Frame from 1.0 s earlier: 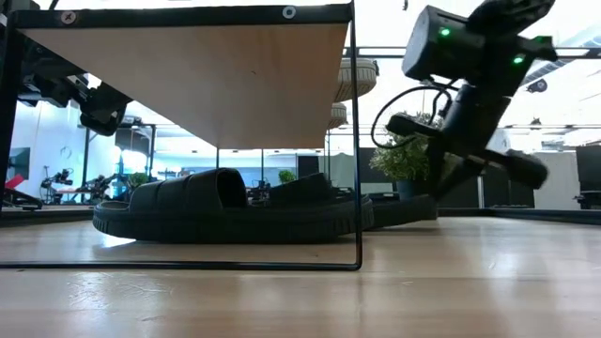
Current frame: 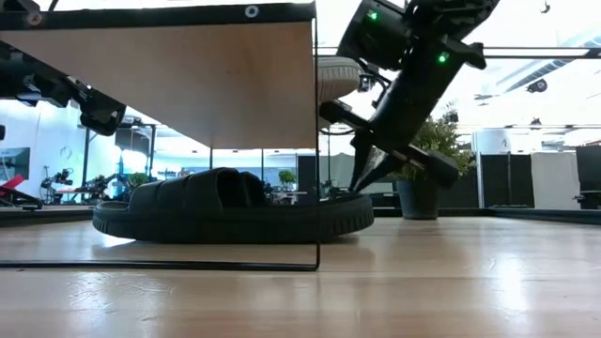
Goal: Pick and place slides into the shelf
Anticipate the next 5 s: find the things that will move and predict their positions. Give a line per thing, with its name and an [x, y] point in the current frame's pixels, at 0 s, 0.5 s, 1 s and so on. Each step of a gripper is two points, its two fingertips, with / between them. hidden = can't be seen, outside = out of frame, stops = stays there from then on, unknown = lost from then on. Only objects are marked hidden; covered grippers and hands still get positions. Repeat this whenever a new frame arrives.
wooden shelf with black metal frame: [155, 122] [155, 122] [155, 122] [155, 122] [155, 122] [159, 122] [174, 123] stops
robot's right gripper: [352, 190]/[352, 190] [404, 171]/[404, 171] [339, 8]/[340, 8] outside outside [290, 27]/[291, 27] [318, 40]/[318, 40] outside outside outside outside

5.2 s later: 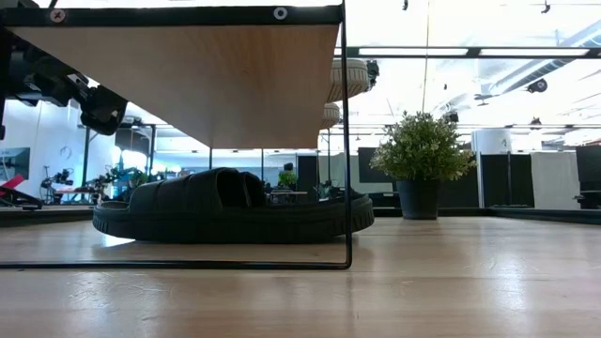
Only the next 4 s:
robot's right gripper: outside outside outside [502, 13]/[501, 13] [488, 82]/[488, 82] [487, 91]/[487, 91] stops

